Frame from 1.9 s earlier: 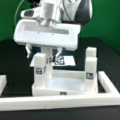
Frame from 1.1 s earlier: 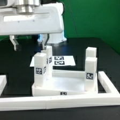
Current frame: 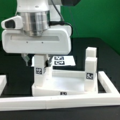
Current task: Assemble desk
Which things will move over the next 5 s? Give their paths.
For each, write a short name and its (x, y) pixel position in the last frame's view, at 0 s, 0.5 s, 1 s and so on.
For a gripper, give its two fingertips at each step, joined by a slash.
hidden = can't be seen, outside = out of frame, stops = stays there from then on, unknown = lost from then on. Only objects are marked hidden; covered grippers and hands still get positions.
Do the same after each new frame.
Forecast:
white desk leg: (40, 70) (39, 70) (40, 71) (43, 73) (44, 74) (44, 74) (45, 74) (46, 75) (48, 75) (50, 75) (50, 75)
white desk top with attached legs: (66, 81) (65, 81) (67, 81) (70, 82) (70, 82) (70, 82) (71, 82) (72, 81) (73, 82) (75, 82) (75, 82)
gripper: (32, 66)/(45, 66) (35, 66)/(43, 67) (39, 66)/(44, 68) (41, 67)/(42, 70) (39, 65)/(50, 68) (37, 66)/(54, 67) (35, 67)/(56, 64) (43, 66)/(52, 66) (51, 66)/(54, 68) (55, 66)/(54, 69) (51, 65)/(63, 69)

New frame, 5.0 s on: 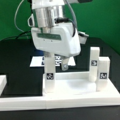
gripper: (51, 65)/(63, 69) (39, 65)/(60, 66) (41, 66)/(56, 66) (45, 65)/(53, 67) (48, 65)/(49, 68) (48, 64)/(51, 70) (45, 65)/(60, 69) (41, 68)/(63, 69) (46, 68)/(55, 69) (50, 67)/(52, 71) (52, 67)/(50, 71)

